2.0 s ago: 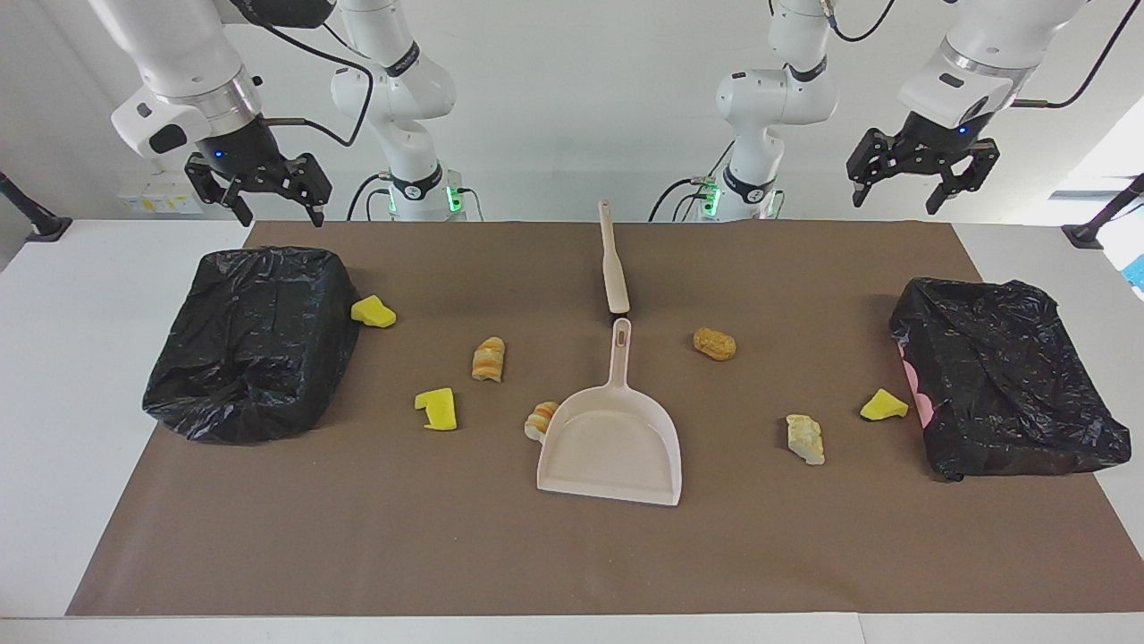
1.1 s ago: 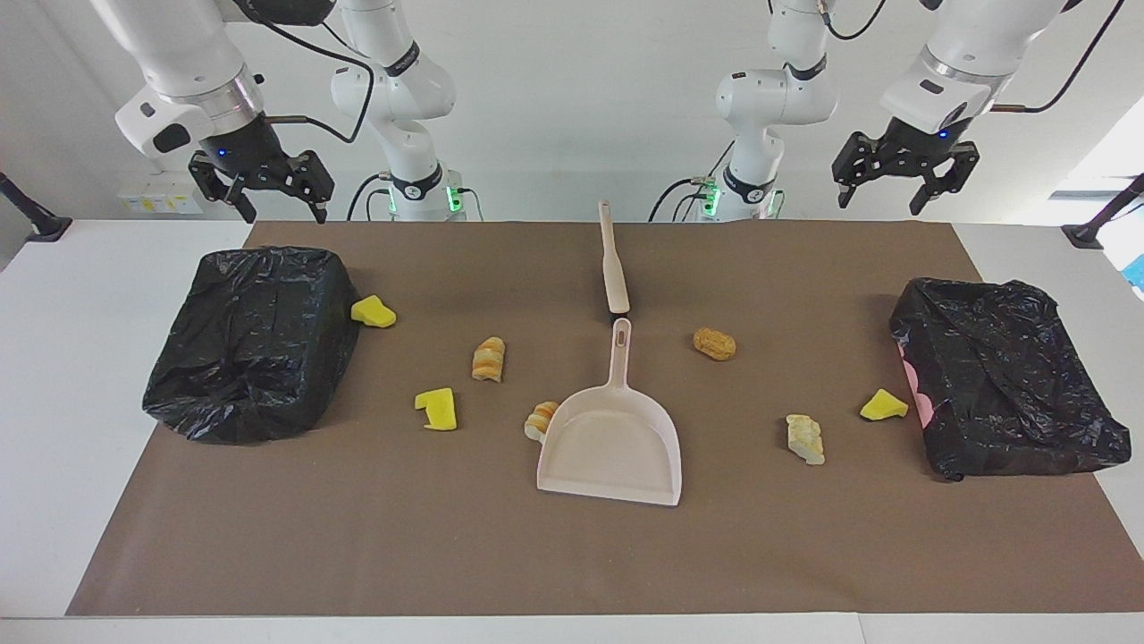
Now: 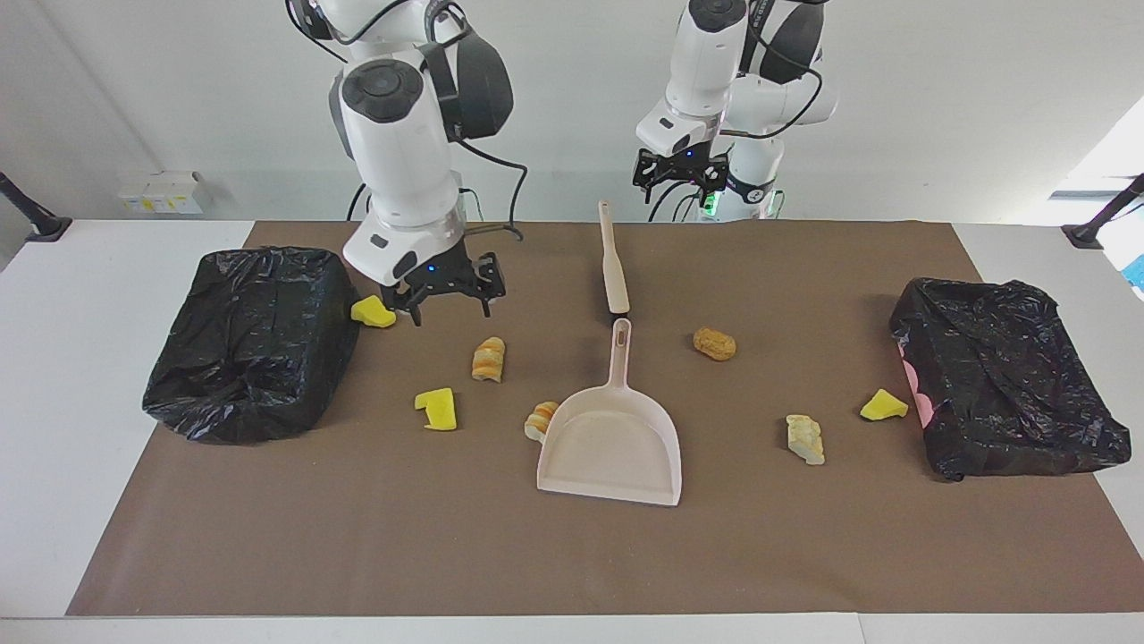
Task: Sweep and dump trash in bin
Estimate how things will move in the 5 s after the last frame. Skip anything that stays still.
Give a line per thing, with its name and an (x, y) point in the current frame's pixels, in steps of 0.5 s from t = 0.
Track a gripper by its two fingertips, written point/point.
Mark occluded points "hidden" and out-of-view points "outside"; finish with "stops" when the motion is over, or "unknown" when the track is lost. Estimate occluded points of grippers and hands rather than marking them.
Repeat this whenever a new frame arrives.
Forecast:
beige dustpan: (610, 433) (610, 433) (610, 433) (610, 433) (610, 432) (596, 431) (572, 431) (573, 396) (548, 366) (563, 342) (570, 333)
beige hand brush: (613, 265) (613, 265) (613, 265) hidden hidden hidden (721, 289) (827, 334) (887, 376) (896, 379) (874, 387)
robot's left gripper: (647, 202)/(696, 205) (603, 212)/(648, 215) (586, 221)/(627, 223) (592, 231)/(629, 233) (604, 235)/(615, 236) (621, 232)/(633, 233) (701, 243)/(713, 241) (802, 290)/(815, 287) (854, 331)/(868, 326) (865, 330)/(879, 326) (841, 337)/(855, 334)
robot's right gripper: (421, 321)/(484, 313) (499, 373)/(558, 371) (573, 393)/(625, 397) (596, 383)/(647, 388) (602, 377)/(634, 380) (605, 375)/(622, 376) (554, 369)/(572, 368) (519, 342)/(534, 331) (488, 346)/(493, 329) (515, 331)/(516, 317) (521, 322)/(522, 308)

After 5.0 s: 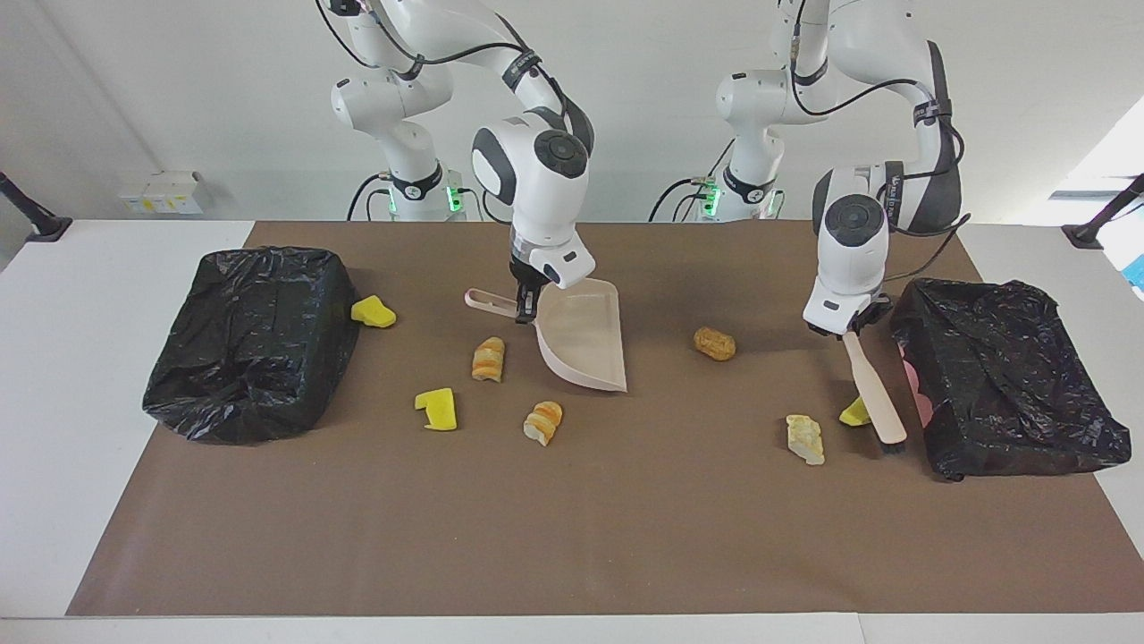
beige hand brush: (872, 388) (803, 382) (708, 360) (660, 329) (640, 303) (665, 301) (715, 317) (744, 326) (745, 331) (696, 334) (646, 320)
yellow sponge wedge: (860, 411) (795, 409) (706, 389) (655, 360) (629, 335) (651, 336) (687, 352) (699, 368) (696, 371) (674, 373) (626, 365)
pale bread chunk: (804, 438) (766, 430) (681, 406) (639, 383) (620, 367) (608, 357) (606, 364) (608, 365) (610, 366) (613, 367) (600, 364)
brown oval bread roll: (713, 343) (713, 343) (713, 343) (713, 343) (713, 343) (713, 343) (713, 343) (713, 343) (703, 342) (672, 337) (616, 326)
robot's left gripper: (838, 338)/(852, 334) (776, 334)/(789, 333) (701, 312)/(714, 313) (659, 279)/(671, 282) (640, 256)/(653, 259) (662, 252)/(674, 254) (701, 270)/(714, 270) (730, 281)/(742, 280) (726, 288)/(737, 286) (681, 294)/(693, 294) (630, 272)/(641, 274)

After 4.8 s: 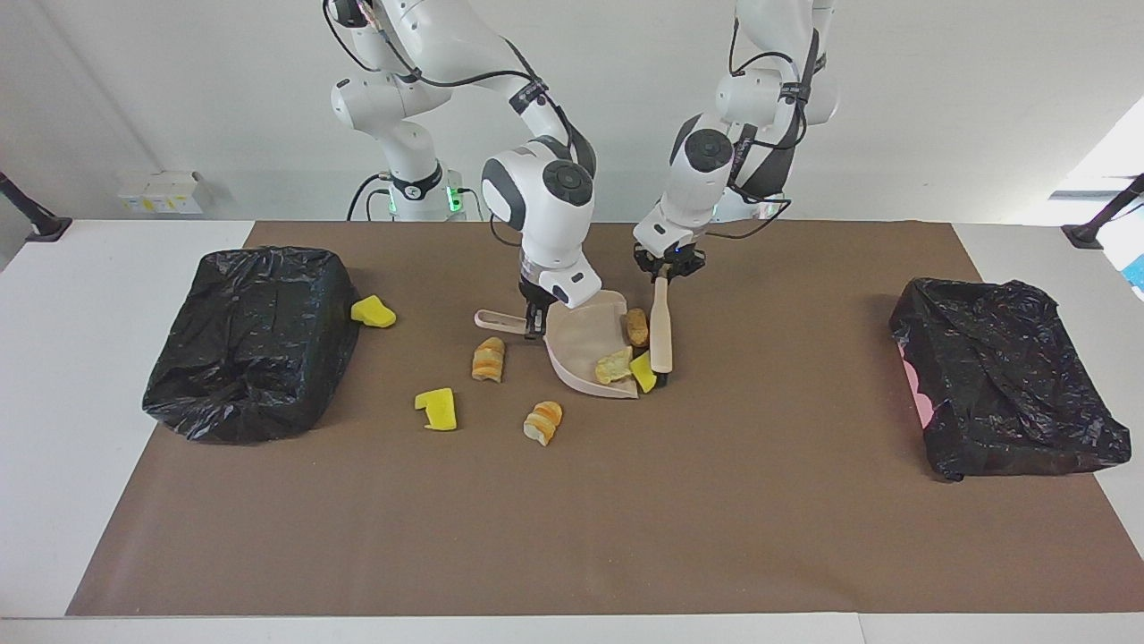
beige dustpan: (579, 343) (578, 345) (564, 347) (537, 343) (464, 339) (356, 334) (275, 325) (227, 313) (192, 297) (185, 283) (222, 292)
beige hand brush: (660, 326) (624, 311) (632, 305) (650, 300) (637, 276) (624, 267) (616, 261) stops
yellow sponge wedge: (643, 370) (599, 356) (588, 350) (569, 346) (498, 343) (388, 339) (307, 332) (263, 324) (257, 340) (284, 364) (284, 363)
pale bread chunk: (613, 367) (579, 361) (565, 361) (542, 360) (465, 359) (352, 352) (270, 344) (228, 332) (226, 342) (262, 367) (263, 368)
brown oval bread roll: (636, 327) (585, 324) (560, 329) (533, 330) (461, 325) (356, 317) (277, 308) (235, 297) (249, 294) (300, 302) (300, 304)
robot's left gripper: (653, 282)/(665, 284) (611, 264)/(622, 267) (626, 259)/(638, 260) (637, 259)/(649, 259) (618, 236)/(630, 235) (602, 227)/(613, 226) (601, 226)/(612, 226) (594, 224)/(621, 223) (593, 239)/(636, 241) (647, 288)/(698, 289) (775, 278)/(836, 284)
robot's right gripper: (531, 338)/(531, 324) (531, 337)/(532, 324) (515, 342)/(516, 328) (481, 343)/(482, 328) (403, 339)/(407, 323) (282, 333)/(290, 317) (182, 312)/(190, 296) (106, 288)/(114, 271) (144, 271)/(154, 255) (90, 235)/(102, 221) (146, 260)/(157, 246)

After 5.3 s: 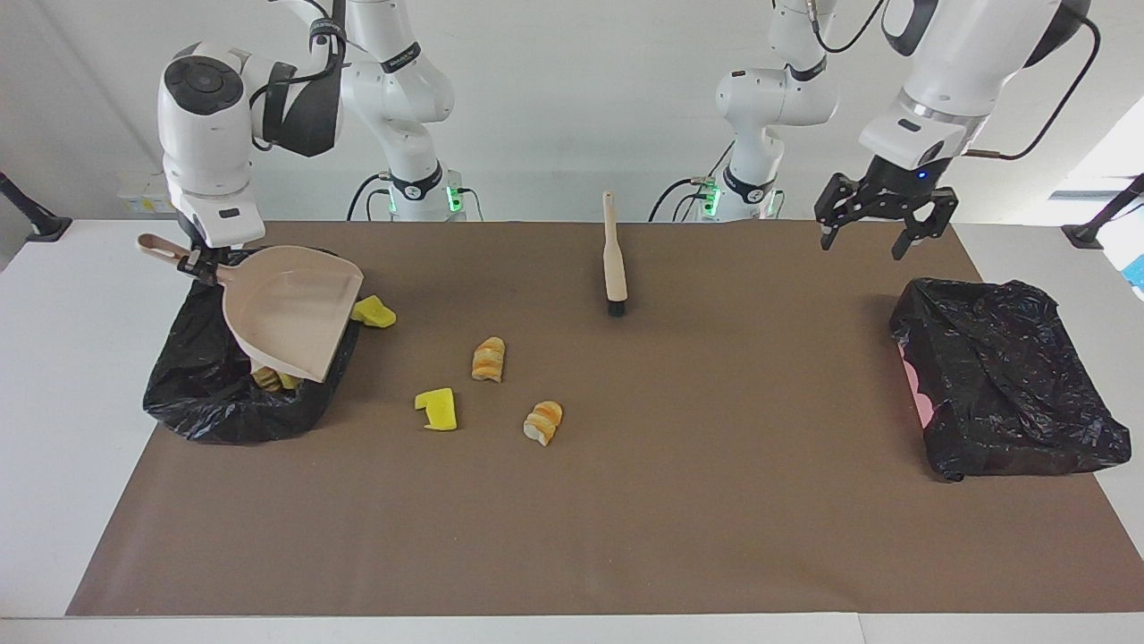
beige dustpan: (279, 308) (374, 337) (464, 357) (528, 373) (585, 384) (611, 389) (620, 402) stops
robot's left gripper: (830, 246)/(896, 254) (861, 227)/(929, 236) (859, 224)/(927, 233) (858, 221)/(925, 230) (861, 222)/(929, 230) (863, 222)/(931, 230) (860, 222)/(927, 230) (854, 228)/(922, 238) (775, 277)/(838, 287) (677, 311)/(733, 320) (620, 321)/(670, 328)
robot's right gripper: (206, 280)/(215, 266) (305, 308)/(315, 294) (402, 320)/(414, 307) (493, 327)/(508, 318) (564, 331)/(580, 328) (613, 343)/(629, 342) (606, 347)/(641, 346) (598, 295)/(646, 293) (595, 257)/(639, 253) (588, 228)/(628, 226) (598, 228)/(615, 228)

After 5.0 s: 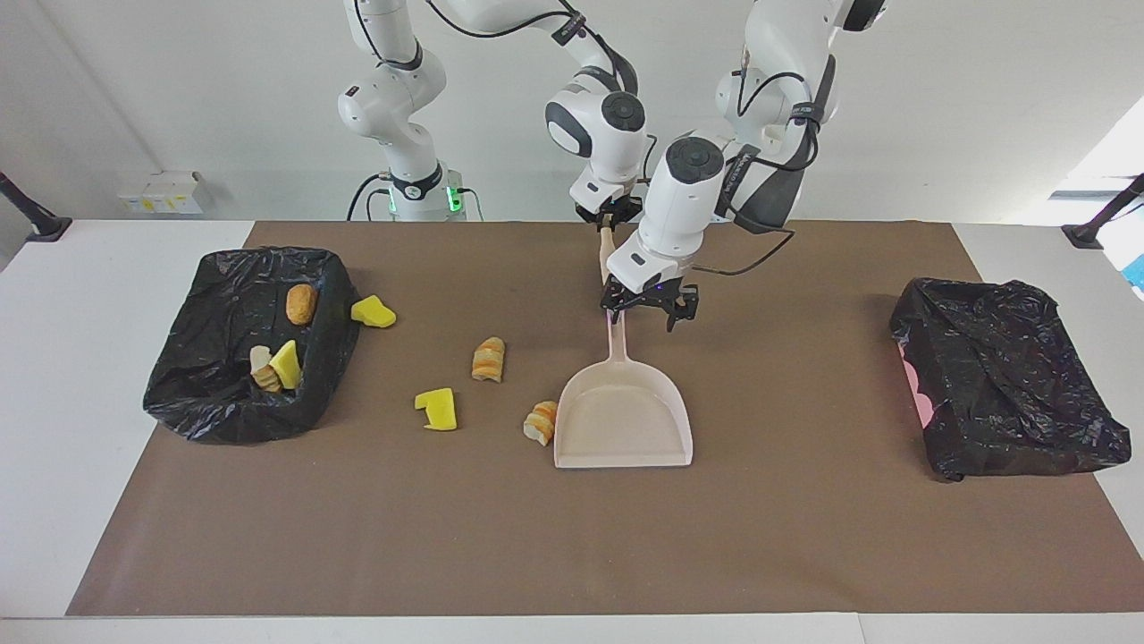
beige dustpan: (622, 404) (622, 404) (621, 404) (619, 405) (628, 407) (650, 407) (658, 402) (656, 393) (644, 384) (637, 376) (638, 374)
beige hand brush: (610, 259) (592, 259) (523, 259) (469, 268) (414, 273) (371, 280) (404, 307) (411, 330) (396, 343) (426, 354) (488, 359)
yellow sponge chunk: (372, 311) (372, 311) (372, 311) (372, 311) (372, 311) (381, 318) (421, 343) (445, 356) (441, 351) (459, 348) (513, 346)
notched yellow sponge piece: (436, 408) (436, 408) (436, 408) (436, 408) (436, 408) (436, 408) (436, 408) (436, 408) (436, 408) (453, 417) (495, 426)
striped bread piece: (488, 360) (488, 360) (488, 360) (488, 360) (488, 360) (488, 360) (488, 360) (488, 360) (488, 360) (496, 360) (533, 366)
robot's left gripper: (618, 322)/(668, 329) (602, 332)/(650, 338) (604, 335)/(643, 340) (615, 339)/(631, 341) (647, 338)/(663, 342) (688, 339)/(703, 347) (717, 346)/(729, 358) (722, 349)/(730, 362) (709, 350)/(716, 364) (699, 345)/(705, 358) (702, 342)/(708, 356)
robot's right gripper: (600, 229)/(613, 228) (583, 227)/(595, 228) (532, 214)/(544, 216) (474, 223)/(486, 227) (404, 231)/(416, 237) (391, 231)/(402, 237) (430, 262)/(442, 265) (434, 281)/(447, 283) (387, 295)/(401, 296) (435, 309)/(448, 309) (477, 319)/(490, 319)

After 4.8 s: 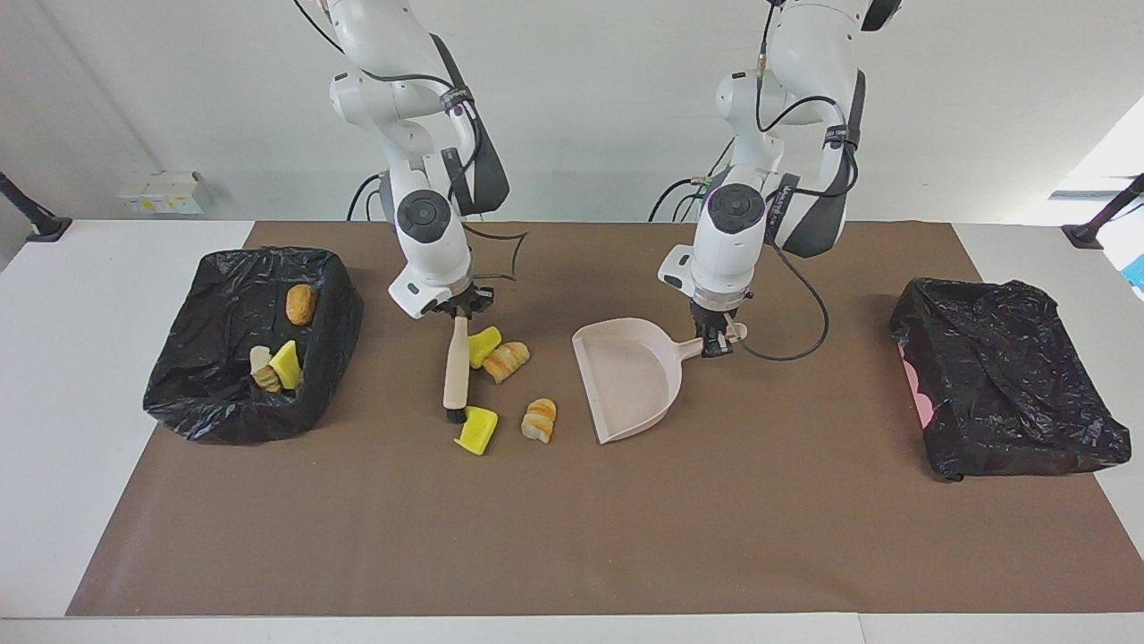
beige dustpan: (638, 374) (638, 374) (638, 374) (638, 374) (638, 374) (638, 374) (639, 374) (645, 378) (700, 379) (809, 359) (946, 333)
beige hand brush: (458, 360) (537, 358) (583, 350) (537, 366) (508, 379) (569, 363) (580, 357) (540, 366) (553, 324) (605, 296) (611, 299)
yellow sponge chunk: (481, 345) (565, 347) (611, 340) (617, 340) (617, 340) (617, 340) (617, 340) (621, 344) (674, 345) (771, 326) (897, 304)
notched yellow sponge piece: (475, 429) (527, 419) (567, 408) (574, 406) (577, 404) (603, 390) (617, 379) (616, 381) (669, 383) (777, 363) (919, 338)
striped bread piece: (506, 361) (577, 375) (619, 370) (624, 368) (624, 368) (626, 366) (638, 360) (643, 363) (697, 365) (801, 345) (935, 319)
orange and white croissant piece: (538, 420) (569, 417) (613, 418) (620, 419) (621, 417) (628, 408) (641, 401) (648, 404) (702, 406) (817, 386) (968, 358)
robot's left gripper: (702, 342)/(707, 356) (702, 343)/(708, 356) (702, 343)/(708, 356) (702, 343)/(708, 356) (702, 343)/(708, 356) (702, 343)/(708, 356) (703, 344)/(708, 357) (707, 346)/(714, 359) (763, 348)/(770, 361) (880, 320)/(890, 334) (1006, 289)/(1021, 301)
robot's right gripper: (455, 315)/(468, 315) (524, 316)/(536, 315) (572, 305)/(584, 302) (536, 313)/(549, 310) (493, 332)/(507, 330) (545, 321)/(557, 317) (563, 315)/(576, 312) (528, 321)/(541, 320) (540, 280)/(553, 280) (597, 254)/(609, 254) (600, 259)/(620, 259)

